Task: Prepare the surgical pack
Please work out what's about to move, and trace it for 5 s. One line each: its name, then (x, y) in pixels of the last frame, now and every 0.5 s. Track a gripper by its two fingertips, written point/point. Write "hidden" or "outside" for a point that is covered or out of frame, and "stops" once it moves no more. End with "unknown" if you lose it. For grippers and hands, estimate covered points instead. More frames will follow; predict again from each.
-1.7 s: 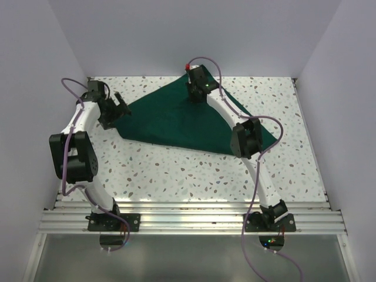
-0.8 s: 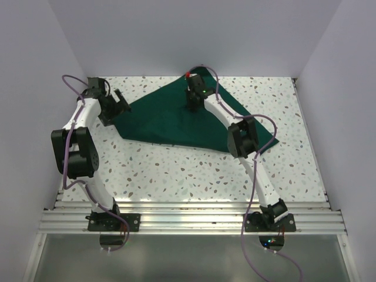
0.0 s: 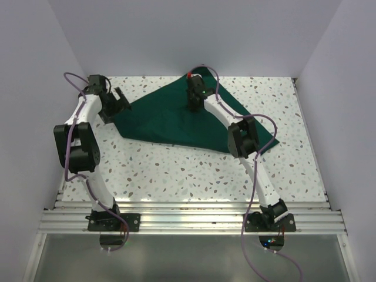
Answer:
robot's left gripper: (116, 121)/(131, 110) (132, 115)/(134, 114) (133, 126)/(133, 126) (128, 134)/(128, 134) (111, 125)/(125, 116) (104, 122)/(119, 115) (107, 125)/(120, 119) (117, 121)/(121, 119) (124, 120)/(124, 120) (137, 104)/(137, 104) (118, 111)/(129, 104)
robot's right gripper: (192, 107)/(194, 107) (192, 107)/(195, 107) (192, 109)/(195, 109) (194, 112)/(199, 111) (191, 105)/(203, 104) (197, 98)/(210, 99) (193, 109)/(204, 110) (192, 113)/(202, 115) (208, 121)/(213, 122) (214, 126)/(215, 126) (213, 126)/(215, 126)

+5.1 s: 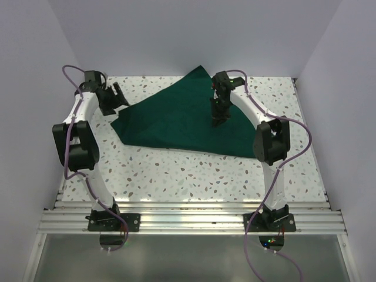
dark green surgical drape: (196, 120) (195, 120) (195, 120) (196, 120) (197, 120) (199, 120) (203, 120) (206, 120) (210, 120) stops
robot's left gripper: (116, 112)/(129, 105) (106, 119)/(123, 111) (111, 125)/(125, 119) (119, 123)/(122, 122) (127, 120)/(127, 120) (134, 105)/(134, 105) (150, 97)/(150, 97) (174, 93)/(174, 93) (188, 96)/(188, 96) (192, 98)/(192, 98) (202, 105)/(202, 105)
robot's right gripper: (213, 126)/(215, 126) (211, 125)/(213, 125) (209, 124)/(211, 124) (207, 119)/(209, 119) (205, 114)/(207, 115) (196, 109)/(197, 109) (194, 113)/(194, 113) (194, 114)/(194, 114) (193, 114)/(193, 114) (207, 103)/(207, 103) (217, 117)/(217, 117)

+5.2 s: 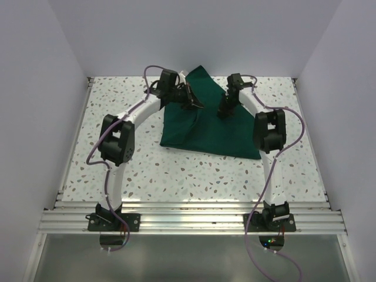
robot's left gripper: (204, 107)/(204, 107) (208, 115)/(208, 115) (204, 119)/(212, 115) (198, 120)/(198, 120) (189, 136)/(189, 136) (185, 133)/(187, 132) (192, 124)/(195, 124) (199, 110)/(201, 110) (202, 103)/(203, 103) (197, 106)/(197, 106) (197, 106)/(197, 106)
robot's right gripper: (217, 119)/(217, 119) (217, 119)/(217, 119) (217, 118)/(217, 118) (232, 111)/(232, 111) (240, 125)/(240, 125) (228, 126)/(228, 126) (257, 125)/(264, 130) (269, 131)/(281, 139) (272, 136)/(283, 145) (271, 138)/(282, 146) (273, 140)/(284, 147)

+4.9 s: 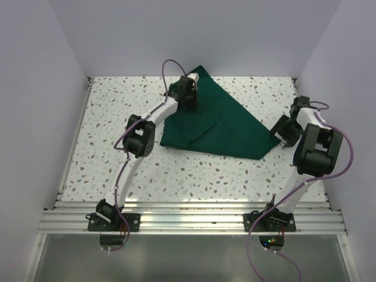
dark green surgical drape: (211, 120) (211, 120) (211, 120) (207, 119) (197, 114) (195, 114) (194, 114) (194, 114) (193, 113) (190, 114) (189, 114)
robot's left gripper: (197, 106)/(197, 106) (197, 106)/(197, 106) (197, 106)/(197, 106) (197, 106)/(197, 106) (197, 106)/(197, 106) (197, 106)/(197, 106) (196, 106)/(196, 106) (175, 99)/(175, 99) (160, 105)/(160, 105) (165, 108)/(165, 108) (165, 108)/(165, 108)
robot's right gripper: (272, 139)/(283, 147) (274, 139)/(282, 145) (278, 140)/(278, 140) (262, 119)/(262, 119) (218, 88)/(218, 88) (192, 89)/(192, 89) (185, 92)/(185, 92) (186, 95)/(186, 95) (180, 92)/(180, 92) (166, 102)/(166, 102) (159, 111)/(159, 111)

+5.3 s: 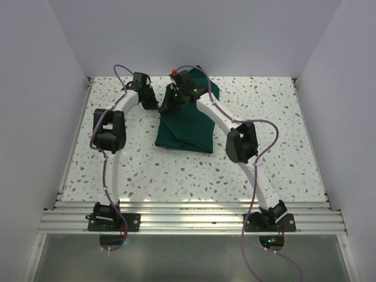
dark green surgical drape: (189, 114) (189, 114) (189, 114) (189, 114) (189, 114) (189, 115) (189, 115) (188, 115) (187, 120) (187, 127) (187, 130)
robot's left gripper: (159, 108)/(159, 108) (150, 109)/(150, 109) (160, 100)/(160, 100) (172, 114)/(172, 114) (170, 118)/(170, 118) (167, 109)/(167, 108) (177, 89)/(177, 89) (180, 106)/(180, 106) (171, 116)/(171, 116) (169, 129)/(169, 129) (166, 107)/(167, 106)
robot's right gripper: (159, 112)/(159, 112) (155, 118)/(162, 119) (185, 105)/(185, 106) (176, 138)/(176, 138) (181, 148)/(181, 148) (198, 110)/(202, 111) (201, 107)/(201, 107) (202, 112)/(202, 112) (202, 118)/(202, 118) (204, 128)/(204, 128) (203, 107)/(204, 107)

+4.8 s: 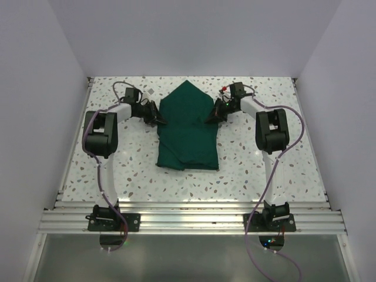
dark green surgical drape: (187, 130) (187, 130) (187, 130) (187, 130) (188, 130) (188, 130) (188, 128) (189, 126) (190, 135) (189, 146) (188, 153)
robot's left gripper: (166, 123)/(166, 122) (168, 112)/(169, 112) (167, 106)/(169, 105) (153, 97)/(159, 93) (163, 101)/(168, 98) (168, 100)/(168, 100) (170, 96)/(170, 96) (166, 97)/(166, 97) (166, 115)/(166, 115) (166, 132)/(166, 132) (163, 143)/(163, 143)
robot's right gripper: (205, 122)/(205, 122) (203, 112)/(204, 112) (203, 103)/(205, 105) (213, 98)/(220, 103) (211, 99)/(216, 103) (209, 102)/(210, 103) (208, 99)/(208, 99) (209, 98)/(209, 98) (212, 113)/(212, 113) (213, 138)/(213, 138) (214, 155)/(217, 156)

